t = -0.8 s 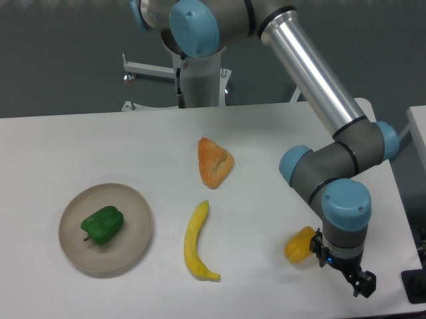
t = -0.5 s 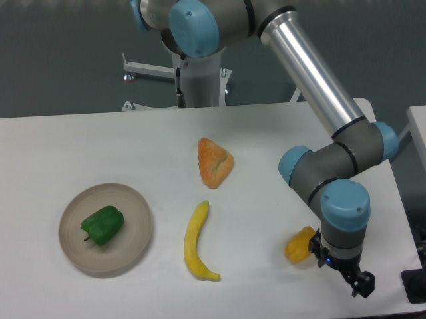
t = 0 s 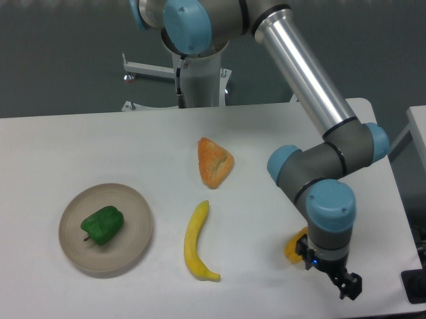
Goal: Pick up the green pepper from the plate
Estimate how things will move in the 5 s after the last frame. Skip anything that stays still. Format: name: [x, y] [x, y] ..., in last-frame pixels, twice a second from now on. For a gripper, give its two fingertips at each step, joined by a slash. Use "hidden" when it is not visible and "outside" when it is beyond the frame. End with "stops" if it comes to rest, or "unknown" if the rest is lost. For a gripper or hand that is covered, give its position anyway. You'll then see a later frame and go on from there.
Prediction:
green pepper: [102, 225] [102, 225] [102, 225] [102, 225] [102, 225] [102, 225] [102, 225] [102, 225] [107, 225] [126, 227] [145, 230]
gripper: [344, 294]/[313, 267] [301, 283]/[267, 260] [236, 247]/[199, 230] [178, 235]/[143, 220] [132, 229]/[100, 210] [120, 230]/[93, 207] [119, 227]/[92, 205] [120, 229]/[93, 207] [117, 229]/[93, 211] [108, 224]/[100, 218] [142, 227]/[134, 222]

